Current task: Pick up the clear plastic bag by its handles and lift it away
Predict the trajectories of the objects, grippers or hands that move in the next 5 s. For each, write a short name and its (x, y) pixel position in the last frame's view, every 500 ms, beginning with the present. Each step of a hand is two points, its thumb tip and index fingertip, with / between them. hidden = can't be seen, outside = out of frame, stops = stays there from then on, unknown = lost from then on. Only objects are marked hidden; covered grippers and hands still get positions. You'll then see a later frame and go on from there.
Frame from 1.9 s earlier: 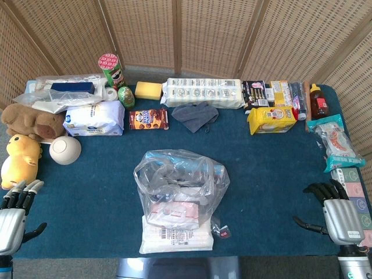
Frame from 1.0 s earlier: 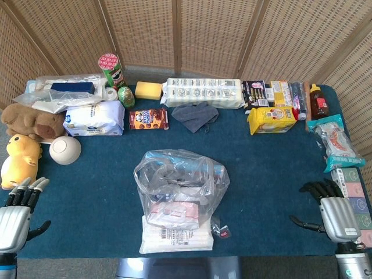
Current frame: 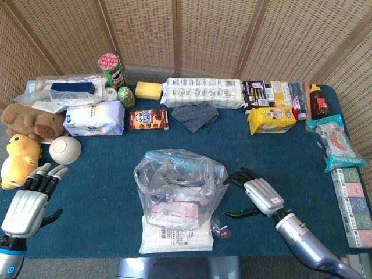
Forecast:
clear plastic bag with groceries: (180, 187) (179, 187) (179, 187) (177, 187) (176, 185) (178, 187) (179, 187) (177, 185) (175, 185) (175, 185) (172, 183)
right hand: (224, 213)/(223, 183) (208, 208)/(210, 179) (193, 195)/(192, 177) (208, 164)/(189, 159) (224, 152)/(197, 152) (206, 156)/(186, 160) (194, 162)/(180, 166) (198, 156)/(186, 162) (198, 156)/(183, 167) (194, 162)/(178, 176) (201, 159)/(182, 174)

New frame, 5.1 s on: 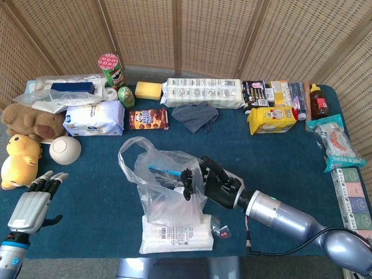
clear plastic bag with groceries: (171, 183) (172, 183) (174, 180) (175, 182) (175, 184) (179, 182) (181, 182) (181, 183) (182, 181) stops
left hand: (62, 216)/(68, 174) (63, 215)/(69, 174) (65, 211)/(73, 170) (86, 193)/(99, 157) (116, 178)/(136, 150) (138, 175)/(159, 160) (145, 167)/(164, 149) (152, 162)/(183, 132) (161, 160)/(195, 128) (167, 160)/(202, 127) (173, 160)/(211, 127)
right hand: (203, 158)/(184, 173) (216, 150)/(195, 159) (225, 150)/(202, 155) (224, 151)/(203, 156) (225, 151)/(204, 156) (231, 149)/(209, 154) (231, 150)/(212, 152) (224, 158)/(200, 158) (218, 165)/(187, 162) (215, 161)/(179, 159) (205, 160)/(173, 157)

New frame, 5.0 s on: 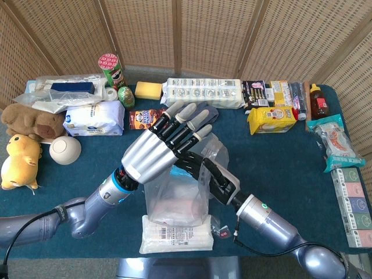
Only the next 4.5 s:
clear plastic bag with groceries: (183, 178) (183, 178) (183, 179) (183, 179) (183, 179) (182, 179) (181, 180) (186, 178) (200, 166) (228, 151)
left hand: (173, 160)/(211, 127) (177, 161)/(216, 125) (177, 165)/(223, 126) (175, 168)/(224, 125) (163, 180)/(221, 122) (161, 170)/(212, 121) (150, 161)/(191, 122) (125, 172)/(158, 137) (87, 189)/(103, 159) (63, 210)/(69, 176)
right hand: (205, 160)/(173, 157) (196, 160)/(173, 159) (191, 160)/(174, 161) (192, 159)/(175, 162) (194, 158)/(180, 168) (200, 151)/(183, 163) (213, 140)/(191, 157) (226, 133)/(203, 145) (228, 131)/(214, 128) (226, 131)/(216, 115)

